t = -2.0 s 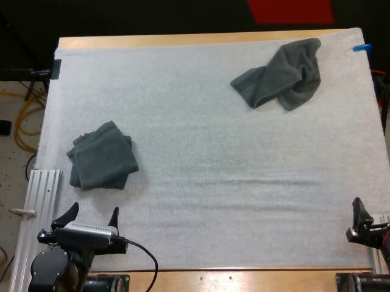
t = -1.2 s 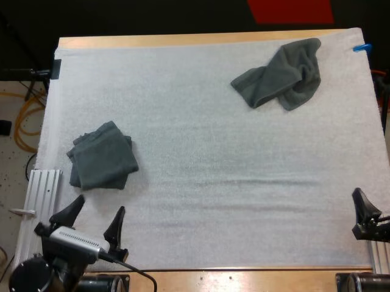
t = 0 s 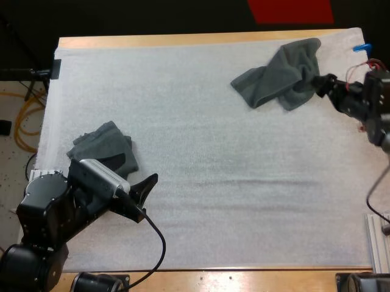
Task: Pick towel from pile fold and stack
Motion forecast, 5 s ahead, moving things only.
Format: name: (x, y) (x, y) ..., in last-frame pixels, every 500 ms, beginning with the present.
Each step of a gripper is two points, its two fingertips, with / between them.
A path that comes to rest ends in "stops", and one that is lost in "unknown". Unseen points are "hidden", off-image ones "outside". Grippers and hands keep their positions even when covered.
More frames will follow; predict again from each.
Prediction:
dark gray towel: (283, 75) (283, 75) (282, 74) (308, 72) (295, 96) (255, 135) (234, 155) (225, 161) (216, 168) (214, 172) (217, 175)
robot's left gripper: (126, 160)/(155, 174) (131, 154)/(159, 167) (133, 149)/(160, 161) (133, 134)/(161, 149) (134, 165)/(159, 183) (134, 175)/(159, 193) (134, 175)/(159, 193) (134, 175)/(159, 193) (136, 190)/(161, 206) stops
robot's right gripper: (317, 83)/(344, 89) (299, 80)/(318, 93) (301, 85)/(302, 86) (323, 26)/(323, 26) (350, 73)/(350, 73) (240, 140)/(240, 140) (180, 163)/(181, 162) (190, 171)/(205, 154) (260, 166)/(279, 154) (248, 173)/(265, 168) (255, 168)/(256, 168)

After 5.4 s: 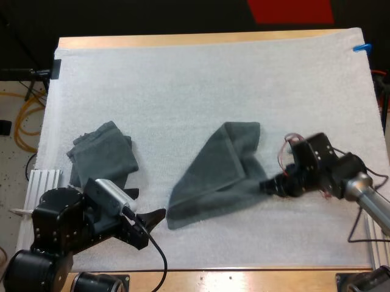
dark gray towel: (219, 178) (229, 184) (238, 191) (243, 195) (243, 195) (258, 167) (234, 184) (233, 192) (232, 200) (237, 207) (237, 183)
robot's left gripper: (139, 195)/(163, 209) (149, 202)/(173, 215) (178, 207)/(200, 219) (184, 212)/(205, 224) (192, 219)/(197, 221) (227, 202)/(227, 202) (212, 176)/(212, 176) (206, 145)/(206, 145) (203, 163)/(203, 163) (200, 219)/(200, 219) (204, 158)/(204, 158)
robot's right gripper: (271, 187)/(271, 187) (289, 225)/(289, 225) (289, 223)/(289, 223) (289, 223)/(289, 222) (287, 219)/(287, 219) (311, 152)/(311, 151) (288, 172)/(289, 171) (281, 190)/(282, 190) (292, 185)/(293, 185) (289, 208)/(289, 207) (278, 134)/(279, 134)

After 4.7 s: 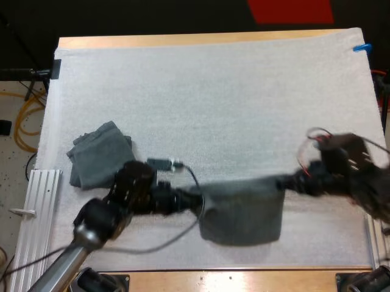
dark gray towel: (241, 210) (235, 164) (232, 160) (230, 159) (230, 159) (230, 159) (228, 163) (225, 166) (223, 170) (220, 174) (217, 178)
robot's left gripper: (201, 197)/(201, 197) (202, 142)/(202, 142) (199, 127)/(204, 123) (207, 90)/(217, 89) (179, 100)/(201, 112) (150, 147)/(179, 158) (149, 156)/(178, 167) (149, 159)/(178, 170) (149, 159)/(178, 170) (149, 159)/(178, 170) (150, 175)/(179, 186)
robot's right gripper: (288, 176)/(289, 176) (282, 120)/(283, 120) (273, 112)/(284, 111) (280, 70)/(301, 68) (295, 112)/(318, 107) (275, 175)/(296, 169) (258, 194)/(276, 193) (258, 201)/(258, 201) (196, 227)/(196, 227) (178, 216)/(191, 204) (261, 180)/(280, 167)

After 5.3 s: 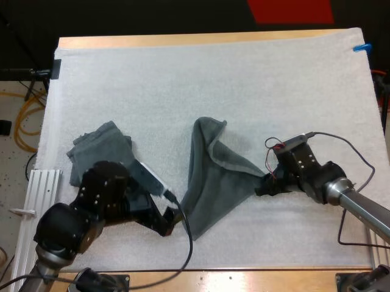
dark gray towel: (216, 180) (220, 181) (225, 181) (228, 181) (229, 181) (230, 180) (244, 165) (246, 177) (240, 216) (229, 196) (218, 159)
robot's left gripper: (159, 189)/(187, 208) (164, 193)/(192, 214) (175, 197)/(200, 221) (196, 216)/(216, 245) (204, 221)/(219, 240) (205, 228)/(212, 237) (223, 188)/(224, 189) (206, 174)/(207, 175) (198, 205)/(199, 206) (194, 140)/(195, 141) (178, 105)/(179, 106)
robot's right gripper: (268, 183)/(283, 169) (271, 172)/(272, 171) (290, 187)/(291, 187) (292, 187)/(293, 187) (292, 187)/(293, 187) (292, 187)/(293, 187) (297, 145)/(298, 144) (309, 156)/(310, 155) (304, 211)/(305, 211) (290, 178)/(291, 178) (268, 121)/(269, 121)

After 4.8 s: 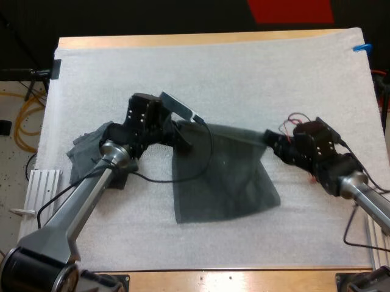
dark gray towel: (222, 174) (213, 144) (213, 143) (213, 143) (213, 143) (213, 143) (212, 142) (218, 147) (225, 152) (227, 155) (227, 155)
robot's left gripper: (181, 120)/(182, 121) (173, 90)/(183, 94) (147, 63)/(175, 71) (119, 107)/(151, 111) (127, 162)/(155, 164) (136, 176)/(162, 178) (138, 175)/(164, 177) (159, 193)/(181, 195) (190, 198)/(212, 204) (195, 187)/(215, 195) (191, 186)/(210, 196)
robot's right gripper: (278, 141)/(278, 141) (252, 92)/(267, 96) (251, 62)/(278, 55) (276, 105)/(307, 94) (293, 164)/(313, 159) (266, 170)/(288, 168) (261, 168)/(272, 169) (284, 173)/(284, 173) (281, 188)/(282, 188) (288, 185)/(290, 185) (289, 185)/(290, 185)

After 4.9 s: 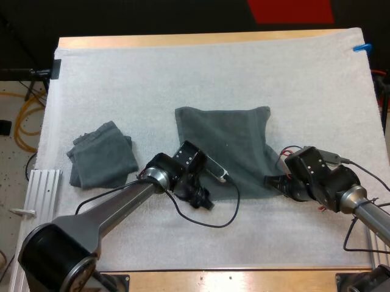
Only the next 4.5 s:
robot's left gripper: (192, 186)/(210, 196) (200, 193)/(200, 193) (191, 205)/(192, 205) (183, 178)/(183, 179) (184, 171)/(184, 171) (179, 165)/(193, 166) (179, 131)/(200, 135) (154, 122)/(178, 126) (141, 137)/(167, 143) (144, 152)/(168, 157)
robot's right gripper: (289, 185)/(290, 185) (289, 185)/(290, 185) (284, 192)/(285, 191) (272, 172)/(273, 172) (274, 155)/(275, 155) (252, 148)/(264, 150) (256, 113)/(273, 118) (265, 112)/(277, 112) (282, 118)/(282, 118) (288, 154)/(288, 154)

